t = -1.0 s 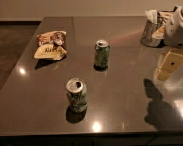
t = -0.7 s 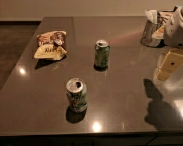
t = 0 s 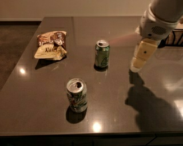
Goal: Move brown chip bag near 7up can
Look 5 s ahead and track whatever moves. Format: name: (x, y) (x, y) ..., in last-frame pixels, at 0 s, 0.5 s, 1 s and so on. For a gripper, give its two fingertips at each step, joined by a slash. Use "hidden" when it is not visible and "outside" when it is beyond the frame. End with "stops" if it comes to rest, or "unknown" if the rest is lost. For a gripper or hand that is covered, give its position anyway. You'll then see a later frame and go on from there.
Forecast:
brown chip bag: (51, 46) (51, 46) (51, 46) (51, 46) (51, 46) (51, 46) (51, 46) (52, 46) (55, 45) (60, 45) (64, 50)
robot gripper: (134, 70)/(136, 31) (113, 61)/(121, 26) (91, 54)/(103, 23) (76, 53)/(91, 26) (61, 53)/(79, 28) (50, 54)/(71, 32) (49, 56)/(69, 38) (51, 56)/(66, 42) (57, 54)/(64, 45) (62, 52)/(64, 49) (68, 57)/(69, 54)

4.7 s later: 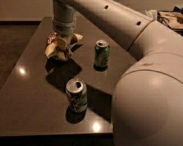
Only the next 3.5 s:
brown chip bag: (61, 46) (65, 52) (69, 57) (73, 61) (76, 64) (78, 66) (77, 67) (77, 68)
silver 7up can: (77, 95) (77, 95) (77, 95) (77, 96) (77, 97) (78, 98) (77, 100) (76, 101)
robot gripper: (63, 53)/(65, 50) (70, 59)/(71, 56) (76, 63)/(77, 60) (82, 67)/(82, 64) (86, 71)/(86, 68) (88, 73)/(88, 69) (87, 75)/(89, 64) (86, 78)/(90, 59)

